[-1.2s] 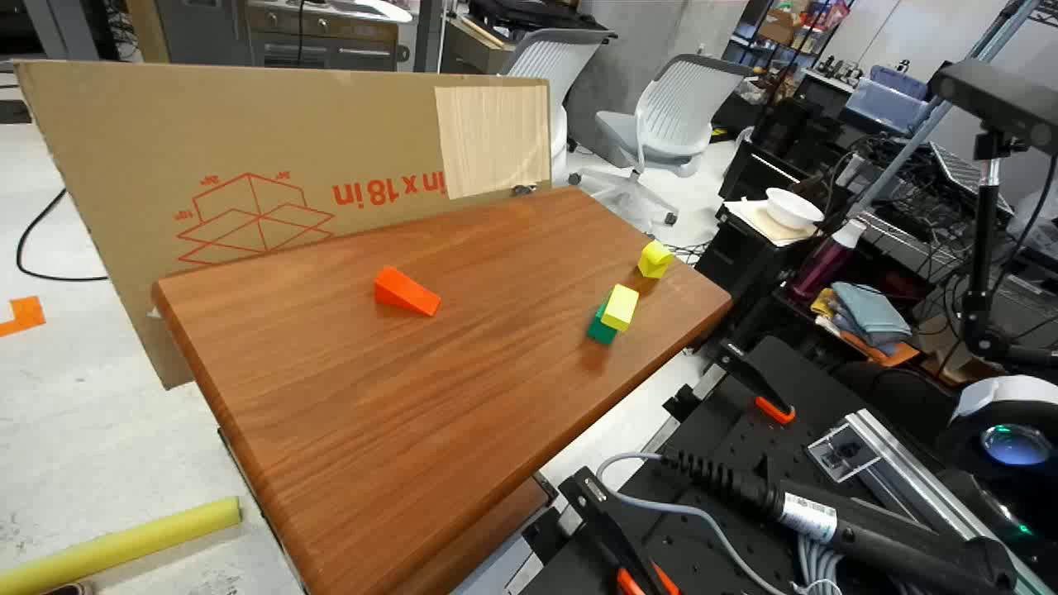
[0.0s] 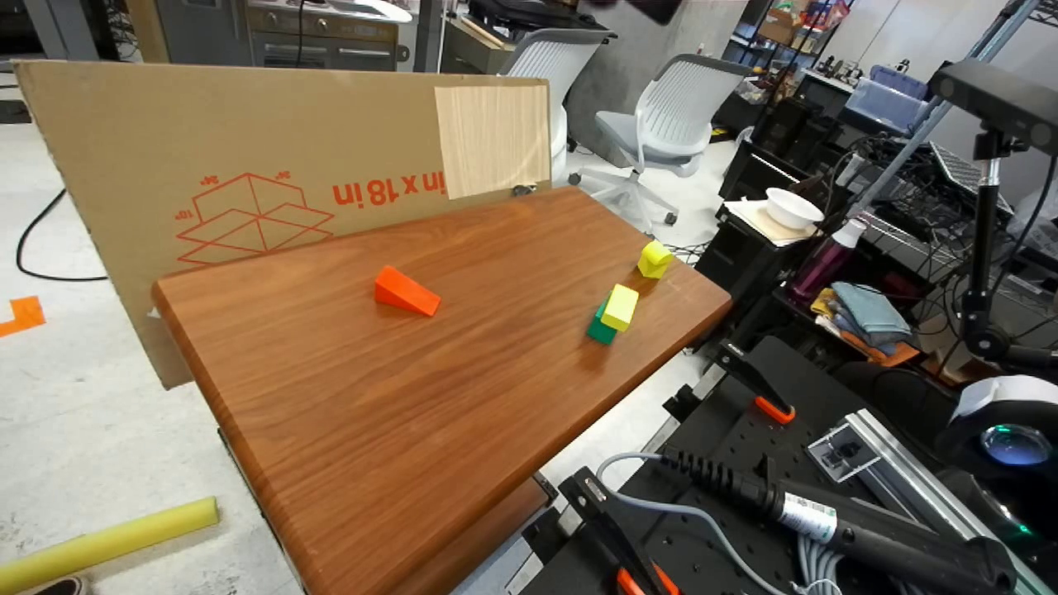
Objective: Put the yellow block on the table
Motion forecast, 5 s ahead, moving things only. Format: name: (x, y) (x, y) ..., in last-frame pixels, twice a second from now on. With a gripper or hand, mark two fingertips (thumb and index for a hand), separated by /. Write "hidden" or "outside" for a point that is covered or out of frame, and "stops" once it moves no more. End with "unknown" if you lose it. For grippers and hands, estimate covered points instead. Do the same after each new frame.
yellow rectangular block: (620, 307) (620, 307) (620, 307) (620, 307) (620, 307) (620, 307) (620, 307) (618, 306) (609, 305) (586, 307) (560, 322)
operator's hand: outside (1032, 271)/(1051, 294) (1024, 281)/(1051, 309) (1019, 291)/(1050, 322) (1018, 297)/(1048, 329) (1020, 305)/(1050, 336) stops
gripper: (644, 11)/outside (621, 127)/(637, 196) (590, 205)/(630, 275) (559, 224)/(617, 284) (563, 248)/(626, 295) (585, 254)/(646, 297) (589, 276)/(653, 317) (592, 282)/(644, 318) (605, 297)/(626, 312) (595, 293)/(615, 311) (554, 306)/(567, 330)

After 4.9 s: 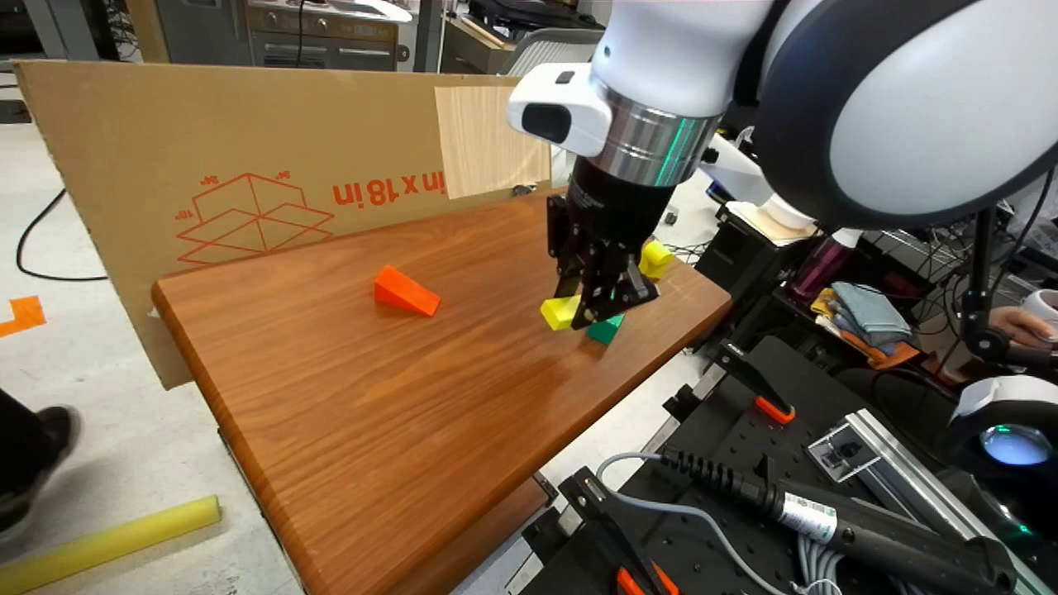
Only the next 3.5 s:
yellow rectangular block: (569, 309) (534, 356) (495, 391) (468, 381) (453, 355) stops
operator's hand: (1022, 307)/(1051, 334) (1013, 316)/(1049, 339) (1024, 327)/(1004, 362) (969, 312)/(941, 348) (985, 299)/(970, 333) (1048, 264)/(1032, 297) outside outside
gripper: (564, 299)/(579, 321) (532, 339)/(540, 367) (490, 375)/(495, 406) (465, 363)/(467, 393) (454, 324)/(454, 376) (454, 284)/(446, 363) (541, 210)/(505, 262) (649, 147)/(594, 173)

